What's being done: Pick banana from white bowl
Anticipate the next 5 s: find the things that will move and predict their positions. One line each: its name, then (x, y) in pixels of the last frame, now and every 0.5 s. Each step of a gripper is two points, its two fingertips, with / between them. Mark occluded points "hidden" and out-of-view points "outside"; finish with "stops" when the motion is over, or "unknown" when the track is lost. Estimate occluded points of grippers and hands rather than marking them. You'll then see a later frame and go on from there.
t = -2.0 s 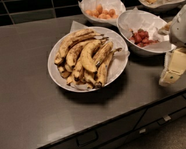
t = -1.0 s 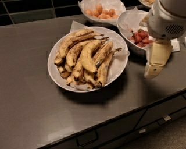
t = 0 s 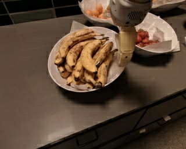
curved yellow banana: (88, 55) (88, 55) (88, 55) (88, 55) (88, 55) (88, 55) (88, 55) (88, 55) (87, 54) (86, 51) (85, 48)
robot gripper: (121, 65)/(105, 15) (129, 62)/(108, 14) (131, 58)/(107, 13) (127, 57)/(102, 13) (124, 57)/(96, 13) (115, 55)/(88, 14) (104, 50)/(80, 11) (94, 48)/(73, 14) (87, 49)/(70, 23) (83, 48)/(69, 26) (81, 47)/(68, 27)

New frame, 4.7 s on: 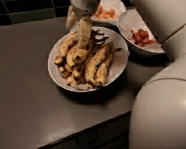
brown-spotted banana: (73, 40) (73, 40) (73, 40) (73, 40) (73, 40) (73, 40) (73, 40) (73, 40) (72, 38) (69, 36) (67, 35)
curved yellow banana: (85, 49) (85, 48) (85, 48) (85, 48) (85, 49) (86, 52) (87, 56) stops
long banana with sticker: (75, 45) (75, 45) (75, 45) (75, 45) (75, 45) (75, 45) (75, 45) (75, 45) (74, 44) (71, 43) (69, 43)
robot gripper: (81, 47)/(68, 27) (81, 46)/(69, 27) (81, 46)/(68, 26) (81, 47)/(68, 25) (82, 47)/(68, 23) (82, 46)/(65, 18) (82, 46)/(63, 12) (79, 47)/(63, 18) (75, 44)/(64, 26) (71, 41)/(64, 30) (69, 40)/(62, 30)

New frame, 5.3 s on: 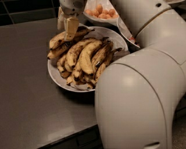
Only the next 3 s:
brown-spotted banana: (66, 35) (66, 35) (66, 38) (65, 38) (65, 38) (67, 36) (70, 33)
robot gripper: (67, 40)/(60, 29) (66, 43)/(60, 33) (65, 46)/(60, 36) (64, 46)/(60, 36) (64, 46)/(60, 36) (66, 45)/(61, 33) (68, 42)/(63, 29)

